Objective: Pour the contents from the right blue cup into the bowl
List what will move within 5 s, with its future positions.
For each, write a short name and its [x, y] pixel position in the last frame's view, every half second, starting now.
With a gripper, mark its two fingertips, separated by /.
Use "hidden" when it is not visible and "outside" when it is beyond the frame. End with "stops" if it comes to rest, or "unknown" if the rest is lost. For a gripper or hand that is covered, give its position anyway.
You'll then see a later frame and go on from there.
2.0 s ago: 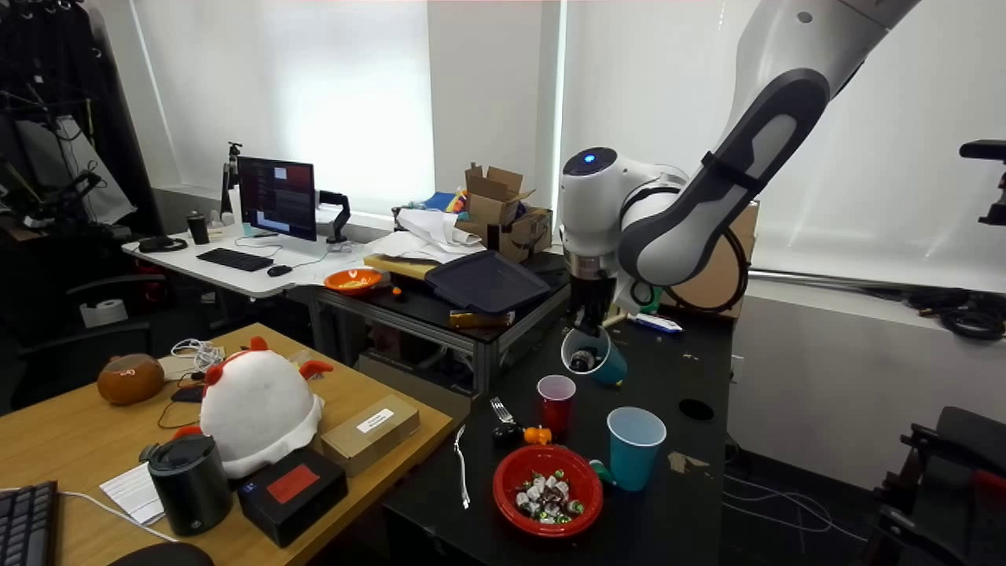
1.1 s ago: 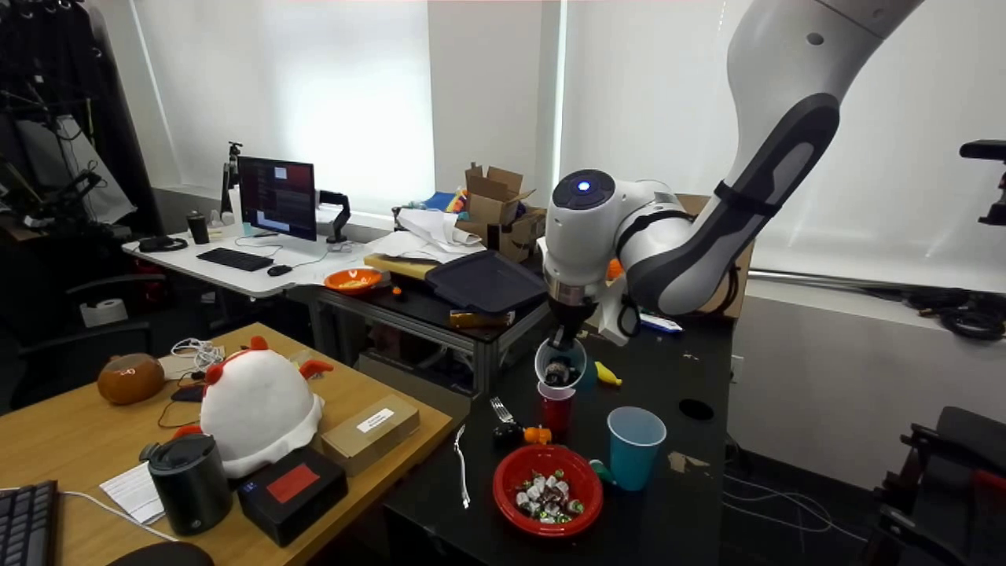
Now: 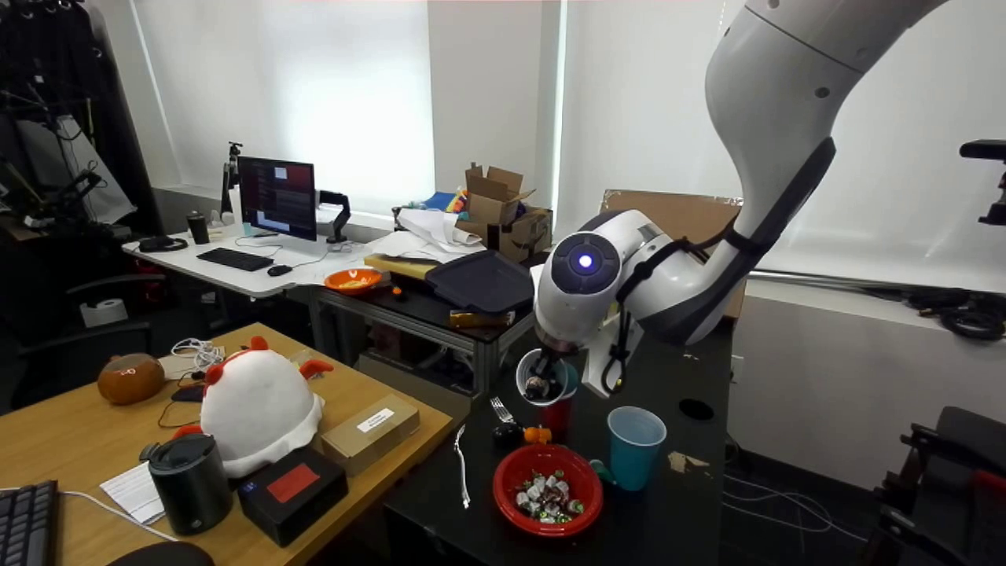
blue plastic cup: [549, 377] [549, 379] [554, 388] [558, 394] [558, 390] [564, 393] [556, 391] [548, 389] [537, 377] [528, 369] [518, 361]
small purple doll: [538, 385] [536, 385] [544, 396] [550, 405] [550, 399] [556, 402] [550, 402] [543, 402] [533, 391] [524, 385] [516, 379]
gripper: [551, 357]/[550, 359] [551, 359]/[550, 360] [558, 368]/[557, 370] [565, 377]/[563, 379] [565, 370]/[564, 373] [572, 375]/[571, 377] [568, 381]/[567, 383] [556, 373]/[555, 375] [547, 364]/[546, 366] [537, 355]/[536, 358] [527, 352]/[526, 354]

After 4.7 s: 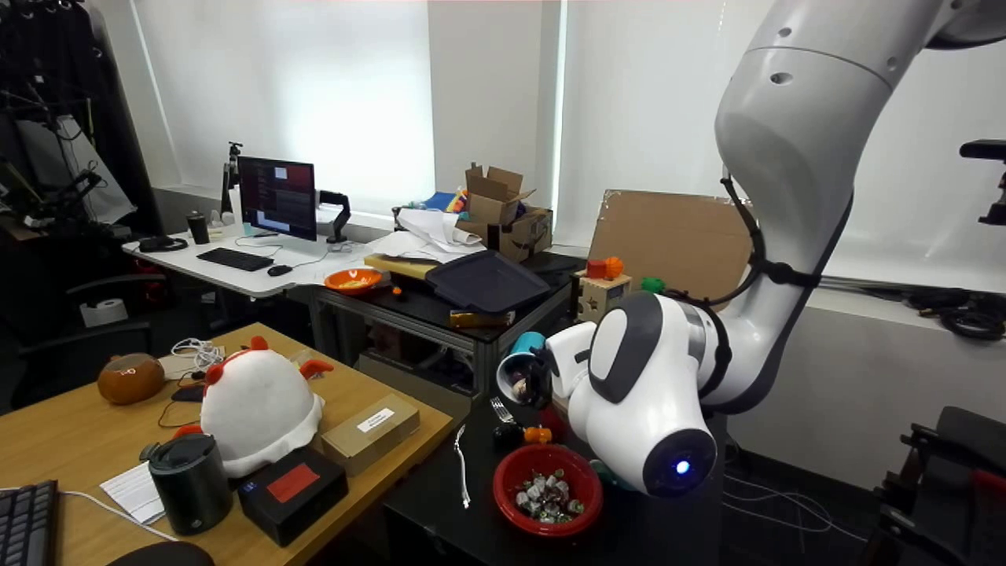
blue plastic cup: [525, 366] [515, 358] [504, 350] [502, 344] [501, 338] [500, 331] [507, 323] [515, 313] [531, 299] [586, 280] [609, 296]
small purple doll: [522, 384] [513, 376] [504, 369] [511, 402] [521, 441] [530, 478] stops
small orange-brown toy: hidden hidden [498, 355] [498, 349] [497, 342] [497, 334] [503, 326] [510, 317] [527, 307] [584, 373] [621, 400]
gripper: [534, 355]/[533, 357] [525, 350]/[524, 352] [519, 341]/[517, 343] [520, 324]/[518, 326] [523, 322]/[521, 324] [521, 322]/[519, 324] [524, 320]/[522, 321] [538, 308]/[536, 309] [545, 297]/[543, 298] [617, 277]/[615, 278] [623, 298]/[621, 299]

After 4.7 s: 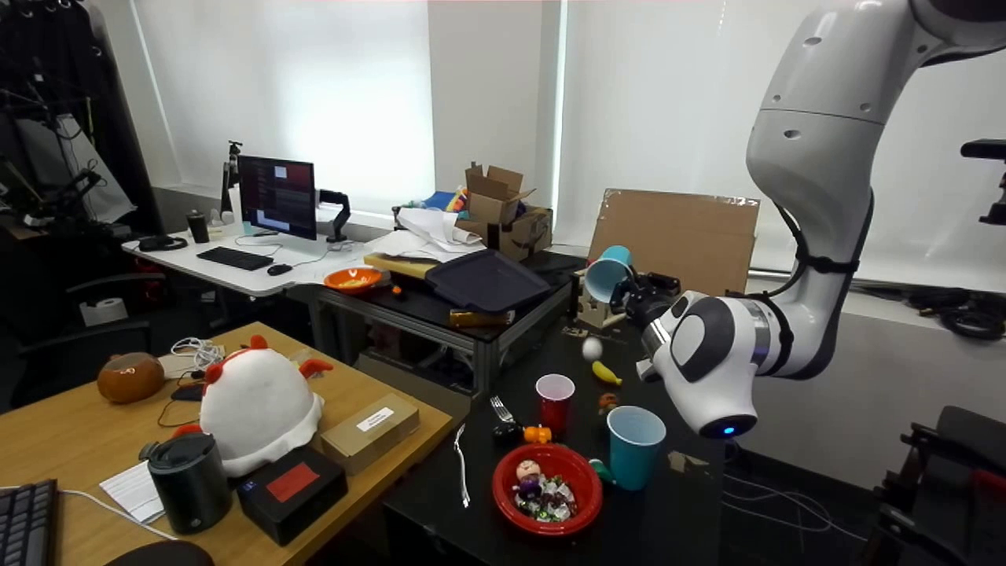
blue plastic cup: [608, 274] [609, 307] [609, 340] [613, 357] [622, 345] [628, 332] [625, 320] [623, 308] [619, 309] [615, 330] [608, 353]
small red cup: [555, 404] [560, 411] [564, 418] stops
small orange-brown toy: [607, 404] [628, 398] [649, 392] [663, 388] stops
gripper: [630, 274]/[628, 274] [615, 314]/[613, 315] [616, 343]/[614, 344] [631, 352]/[629, 353] [645, 334]/[643, 334] [642, 314]/[640, 314] [632, 294]/[630, 294] [634, 286]/[632, 286] [640, 288]/[638, 288] [636, 313]/[634, 312] [623, 337]/[621, 336]

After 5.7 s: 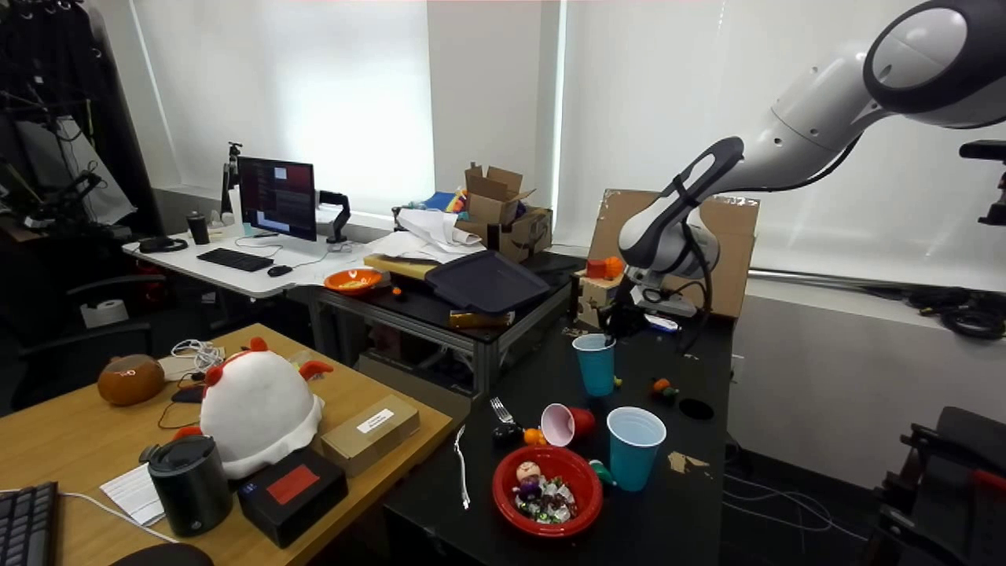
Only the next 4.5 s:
blue plastic cup: [596, 363] [580, 354] [572, 358] [565, 362] stops
gripper: [611, 348]/[610, 348] [596, 338]/[595, 338] [592, 344]/[591, 344] [595, 345]/[590, 344] [605, 345]/[583, 339] [621, 339]/[590, 333] [646, 315]/[614, 314] [666, 291]/[636, 296] [687, 263]/[661, 274] [700, 242]/[679, 256]

